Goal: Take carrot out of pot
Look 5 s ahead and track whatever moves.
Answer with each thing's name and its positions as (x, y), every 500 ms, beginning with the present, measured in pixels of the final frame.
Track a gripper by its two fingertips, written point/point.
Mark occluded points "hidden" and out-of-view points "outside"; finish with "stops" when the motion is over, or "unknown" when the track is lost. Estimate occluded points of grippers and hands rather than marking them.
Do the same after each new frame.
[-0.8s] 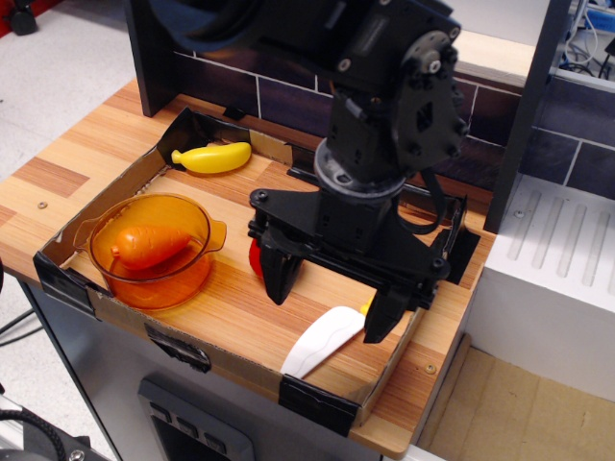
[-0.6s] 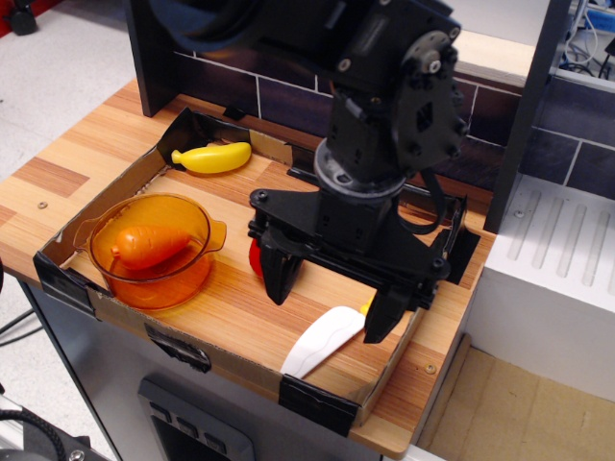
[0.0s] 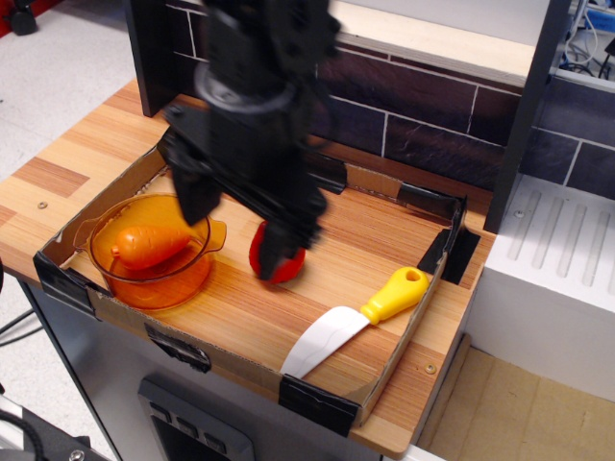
orange toy carrot: (151, 246) (151, 246) (151, 246) (152, 246) (150, 247) (145, 253) (136, 231) (150, 153) (220, 148) (288, 168) (315, 199)
transparent orange pot: (152, 250) (152, 250) (152, 250) (154, 251) (156, 250) (155, 251) (156, 257) (159, 263) stops
black robot gripper: (193, 225)/(268, 279) (133, 182)/(186, 227) (120, 194)/(167, 236) (131, 220)/(175, 261) (132, 235)/(175, 272) (132, 244)/(168, 278) (128, 221)/(158, 253) (139, 143)/(175, 171) (207, 144)/(247, 164) (272, 164)/(315, 183) (291, 191)/(341, 212)

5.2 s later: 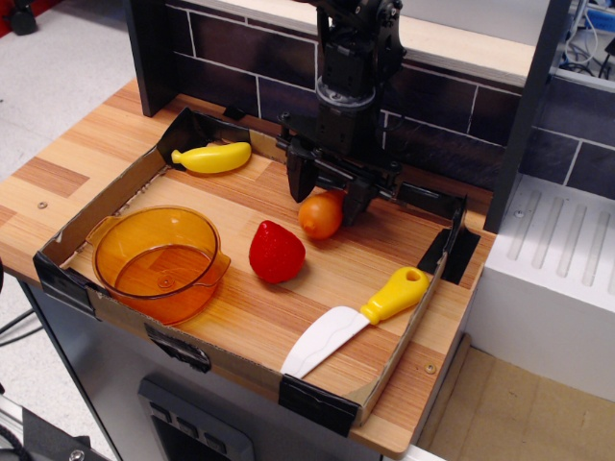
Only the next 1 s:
orange toy carrot: (326, 211) (335, 224) (344, 242)
black robot gripper: (299, 202)/(351, 224) (291, 182)/(354, 208) (307, 100)/(380, 121)

